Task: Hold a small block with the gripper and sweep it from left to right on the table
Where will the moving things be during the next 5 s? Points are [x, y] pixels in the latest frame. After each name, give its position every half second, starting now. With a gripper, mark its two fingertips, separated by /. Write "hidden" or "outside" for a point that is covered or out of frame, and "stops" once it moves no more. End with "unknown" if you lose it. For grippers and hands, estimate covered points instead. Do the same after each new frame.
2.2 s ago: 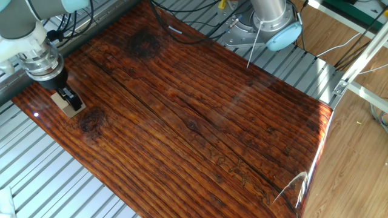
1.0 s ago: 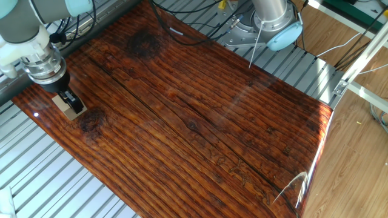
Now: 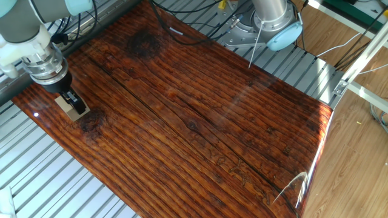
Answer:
small wooden block: [72, 106] [73, 108] [73, 109] [73, 109] [72, 111] [72, 112] [72, 113] [72, 113] [72, 114] [75, 117] [76, 118]
gripper: [77, 107]/[77, 107] [78, 108]/[78, 108] [79, 112]/[78, 112] [77, 110]/[77, 110] [77, 111]/[77, 110] [77, 113]/[76, 113] [76, 114]/[76, 114] [76, 115]/[76, 114] [77, 116]/[77, 115] [79, 117]/[79, 117] [80, 121]/[80, 121]

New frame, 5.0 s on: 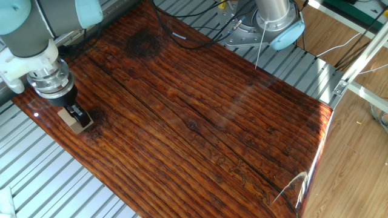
small wooden block: [76, 118] [77, 121] [78, 121] [78, 121] [80, 122] [80, 123] [81, 123] [81, 124] [82, 125] [87, 131] [82, 128]
gripper: [80, 121]/[80, 121] [82, 121]/[82, 121] [84, 123]/[83, 123] [84, 122]/[84, 122] [85, 124]/[85, 124] [86, 124]/[85, 124] [86, 126]/[86, 126] [86, 126]/[86, 126] [87, 130]/[87, 130] [91, 132]/[91, 132] [86, 128]/[86, 128]

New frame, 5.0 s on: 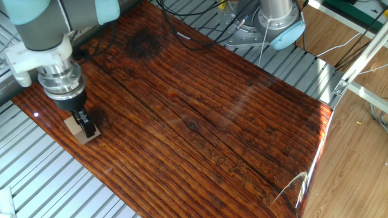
small wooden block: [82, 128] [74, 121] [71, 119] [70, 118] [70, 116] [69, 119] [73, 124] [76, 127] [77, 127] [80, 128] [81, 129]
gripper: [86, 128]/[86, 128] [78, 121]/[78, 121] [75, 119]/[75, 119] [75, 119]/[74, 118] [74, 117]/[74, 116] [73, 120]/[73, 120] [78, 125]/[77, 125] [81, 127]/[81, 127] [81, 126]/[80, 126] [84, 128]/[84, 127] [86, 130]/[85, 129]

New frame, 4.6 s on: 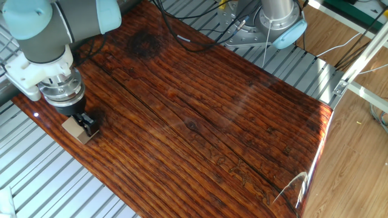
small wooden block: [81, 128] [81, 129] [82, 129] [82, 130] [82, 131] [82, 131] [83, 132] [84, 132] [85, 133] [89, 137] [93, 141]
gripper: [84, 128]/[84, 128] [86, 130]/[86, 130] [87, 130]/[86, 130] [86, 131]/[86, 131] [87, 131]/[87, 131] [88, 132]/[87, 132] [88, 131]/[88, 131] [89, 133]/[89, 133] [91, 133]/[90, 133] [95, 138]/[95, 138] [99, 140]/[99, 140]

